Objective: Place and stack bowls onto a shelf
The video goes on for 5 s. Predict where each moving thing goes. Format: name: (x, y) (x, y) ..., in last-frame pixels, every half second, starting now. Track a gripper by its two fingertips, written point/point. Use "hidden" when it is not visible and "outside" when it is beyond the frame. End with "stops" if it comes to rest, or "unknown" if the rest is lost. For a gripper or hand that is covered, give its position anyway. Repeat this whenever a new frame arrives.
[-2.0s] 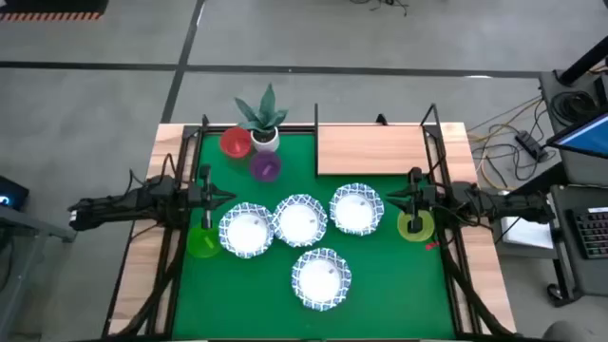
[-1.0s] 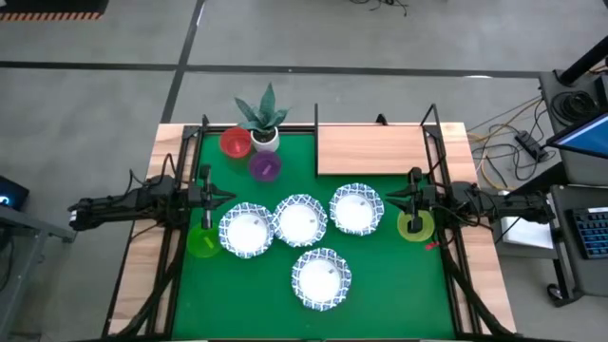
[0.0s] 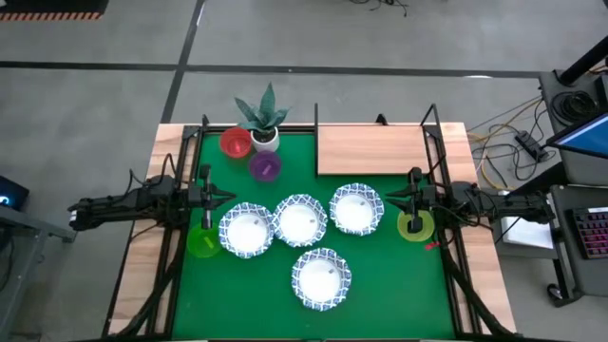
blue and white patterned bowl: (300, 220) (300, 220) (300, 220) (300, 220) (300, 220) (300, 220) (300, 220) (300, 220) (300, 220) (301, 222) (311, 213)
robot's left gripper: (237, 197)/(237, 197) (237, 197)/(237, 197) (235, 193)/(235, 193) (223, 182)/(223, 182) (238, 182)/(238, 182) (261, 192)/(261, 192) (271, 220)/(271, 220) (286, 231)/(285, 235) (292, 241)/(289, 249) (291, 245)/(291, 246) (293, 241)/(293, 241)
robot's right gripper: (382, 201)/(382, 198) (382, 201)/(382, 198) (386, 195)/(385, 192) (394, 186)/(394, 183) (380, 190)/(380, 187) (370, 199)/(370, 197) (373, 207)/(374, 204) (379, 217)/(380, 215) (385, 221)/(386, 219) stops

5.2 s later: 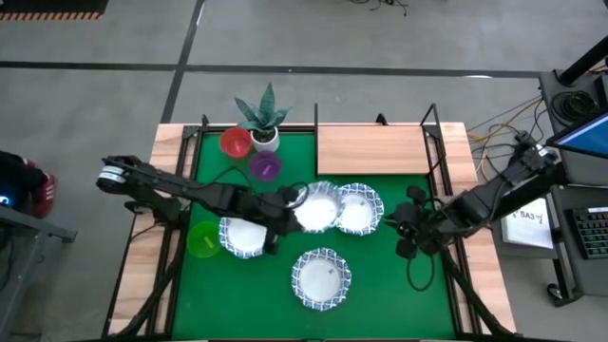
blue and white patterned bowl: (316, 207) (335, 179) (353, 150) stops
robot's left gripper: (304, 229)/(304, 229) (340, 192)/(340, 192) (350, 175)/(350, 175) (350, 164)/(350, 166) (347, 157)/(348, 165) (341, 170)/(341, 179) (307, 195)/(307, 202) (268, 195)/(268, 203) (242, 177)/(242, 184) (225, 172)/(225, 179) (218, 171)/(218, 178)
robot's right gripper: (384, 222)/(385, 219) (383, 222)/(384, 218) (385, 228)/(386, 225) (385, 228)/(385, 225) (384, 230)/(384, 227) (381, 232)/(382, 229) (366, 220)/(367, 217) (329, 212)/(330, 209) (288, 190)/(288, 187) (264, 174)/(264, 171) (262, 175)/(262, 172)

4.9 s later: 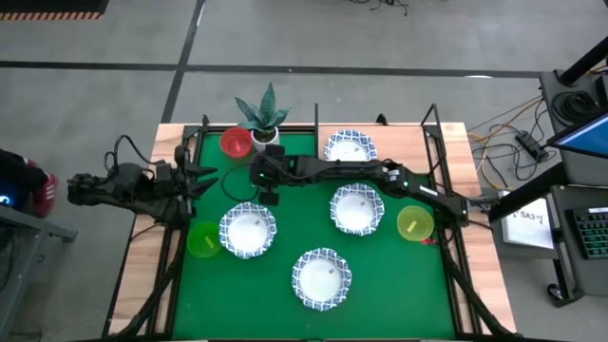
purple bowl: hidden hidden hidden hidden (267, 162) (305, 148) (342, 134) (375, 126) (387, 137) (400, 148) (400, 148)
robot's right gripper: (261, 173)/(262, 170) (263, 178)/(265, 168) (264, 183)/(265, 174) (263, 179)/(263, 179) (258, 178)/(258, 178) (299, 161)/(299, 161) (343, 143)/(343, 143) (368, 140)/(368, 140) (388, 148)/(388, 148) stops

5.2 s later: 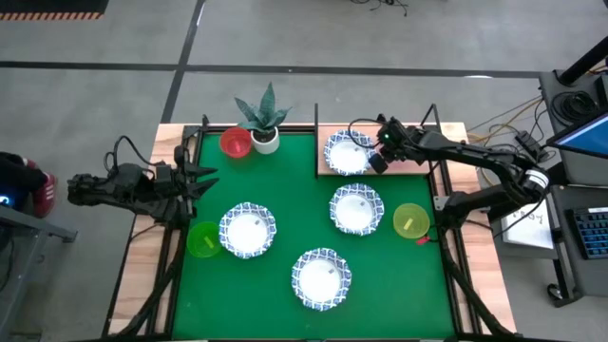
robot's left gripper: (218, 171)/(219, 178) (218, 171)/(219, 178) (218, 171)/(219, 178) (218, 171)/(219, 178) (223, 187)/(222, 195) (224, 193)/(220, 202) (234, 195)/(231, 202) (235, 215)/(232, 219) (250, 153)/(252, 155) (245, 167)/(247, 168) (237, 153)/(242, 159)
robot's right gripper: (383, 148)/(386, 146) (363, 168)/(366, 165) (361, 177)/(361, 177) (356, 175)/(356, 175) (342, 192)/(342, 192) (339, 196)/(339, 196) (339, 197)/(339, 197) (339, 198)/(339, 198) (341, 202)/(341, 202) stops

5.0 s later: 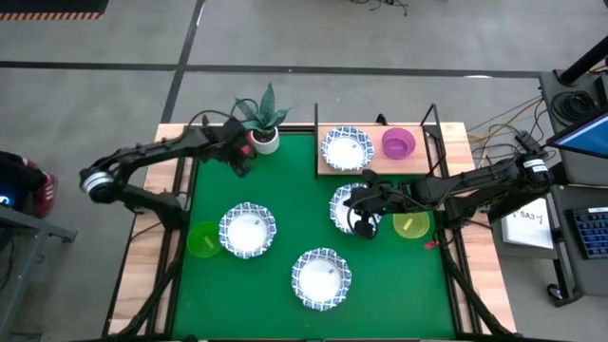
red bowl: (236, 143) hidden hidden hidden (242, 160) (270, 160) (300, 155) (329, 142) (355, 128) (378, 123) (386, 126)
robot's left gripper: (237, 153)/(242, 159) (238, 150)/(242, 158) (237, 149)/(241, 156) (237, 154)/(238, 154) (233, 160)/(233, 160) (271, 185)/(271, 185) (295, 178)/(295, 178) (329, 160)/(329, 160) (357, 146)/(357, 146) (380, 140)/(380, 140) (388, 143)/(388, 143)
robot's right gripper: (343, 203)/(343, 203) (343, 203)/(343, 203) (343, 203)/(343, 203) (343, 204)/(343, 204) (346, 212)/(346, 212) (357, 225)/(357, 225) (372, 225)/(372, 225) (382, 230)/(382, 230) (394, 242)/(394, 242) (401, 249)/(401, 249) (401, 251)/(401, 251)

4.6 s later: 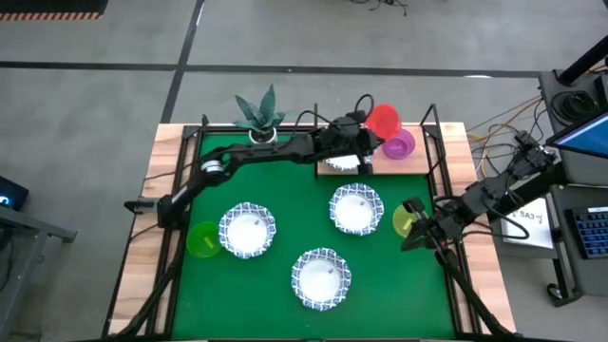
red bowl: (383, 123) (387, 126) (389, 127) (392, 127) (394, 127) (394, 140) stops
robot's left gripper: (384, 141)/(384, 141) (388, 143)/(388, 143) (391, 142)/(391, 142) (391, 144)/(391, 144) (396, 143)/(396, 143) (395, 141)/(396, 143) (395, 141)/(396, 145) (380, 131)/(381, 136) (342, 157)/(341, 160) (298, 177)/(298, 180) (263, 168)/(264, 171)
robot's right gripper: (402, 250)/(402, 250) (401, 251)/(401, 251) (413, 253)/(413, 253) (415, 252)/(414, 252) (414, 252)/(414, 252) (414, 252)/(414, 252) (414, 252)/(414, 252) (400, 236)/(400, 236) (386, 214)/(386, 214) (372, 220)/(372, 220) (372, 228)/(372, 228)

